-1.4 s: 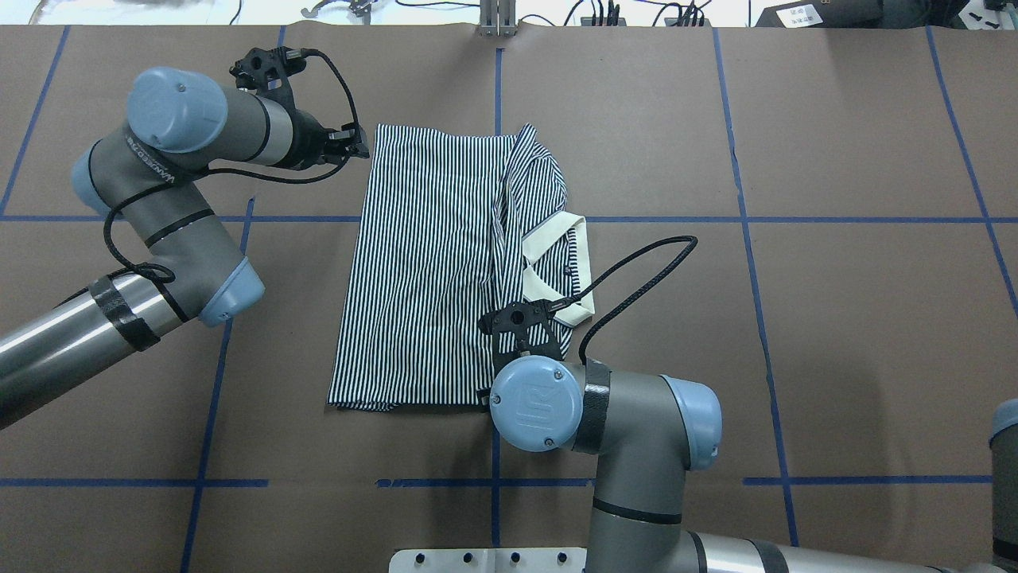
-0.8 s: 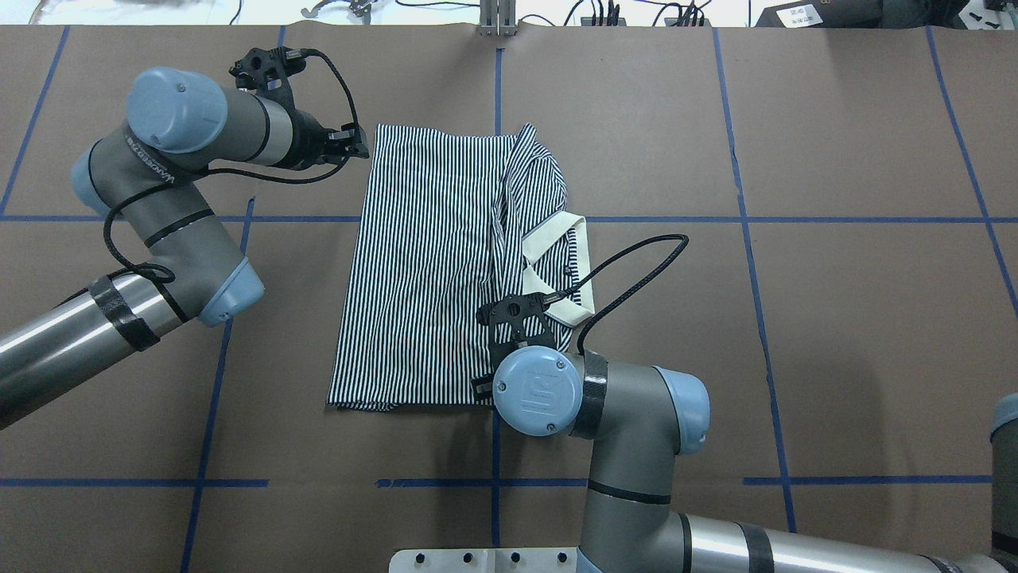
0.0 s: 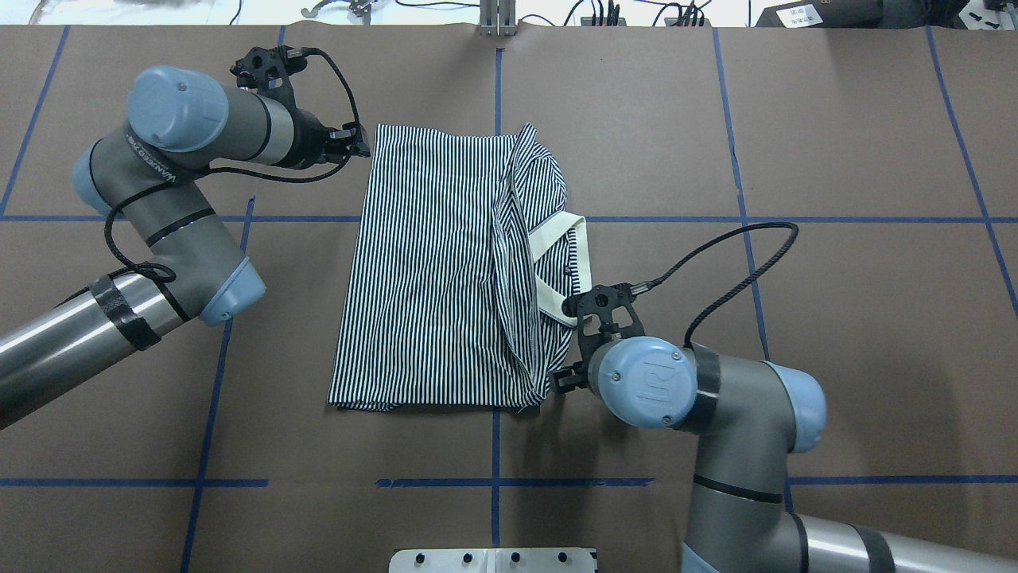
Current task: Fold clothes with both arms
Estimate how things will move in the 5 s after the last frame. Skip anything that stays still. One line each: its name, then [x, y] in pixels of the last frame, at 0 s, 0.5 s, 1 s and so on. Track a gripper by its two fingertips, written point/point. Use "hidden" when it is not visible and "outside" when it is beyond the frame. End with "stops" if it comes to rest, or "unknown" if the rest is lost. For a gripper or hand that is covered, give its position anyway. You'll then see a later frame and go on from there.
robot's left gripper: [343, 157]/[368, 151] [345, 156]/[370, 149] [347, 154]/[372, 147] [347, 153]/[372, 146] [348, 152]/[374, 144] [348, 152]/[373, 143] [343, 155]/[368, 146] [340, 157]/[365, 148] [340, 157]/[365, 148] [340, 157]/[364, 148] [357, 193]/[382, 182]
robot's right gripper: [571, 374]/[629, 359] [547, 371]/[606, 356] [502, 357]/[560, 344] [515, 341]/[572, 329] [558, 333]/[615, 321] [513, 346]/[573, 355] [504, 356]/[549, 381] [503, 376]/[544, 405] [514, 381]/[544, 402] [527, 382]/[529, 383] [529, 377]/[531, 379]

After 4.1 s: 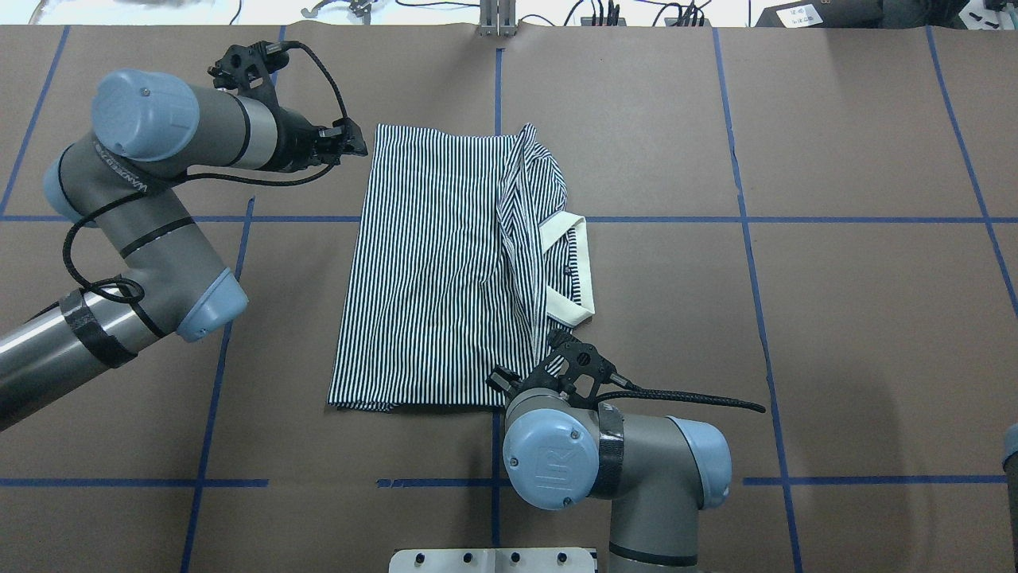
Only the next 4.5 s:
striped shirt with white collar: [456, 271] [457, 273] [458, 276] [458, 277] [458, 277] [458, 277] [460, 280] [467, 285] [483, 295] [499, 304]
robot's left gripper: [340, 157]/[365, 149] [340, 156]/[365, 147] [361, 241]/[387, 228] [342, 361]/[370, 346] [332, 394]/[363, 378] [327, 410]/[360, 394] [341, 413]/[354, 406] [361, 419]/[362, 418] [370, 414]/[371, 413] [396, 286]/[397, 285]
robot's right gripper: [521, 384]/[538, 396] [524, 376]/[526, 378] [529, 382]/[531, 384] [527, 389]/[530, 391] [527, 389]/[529, 390] [527, 388]/[529, 390] [527, 388]/[530, 390] [547, 412]/[549, 414] [579, 419]/[581, 421] [575, 288]/[578, 290]

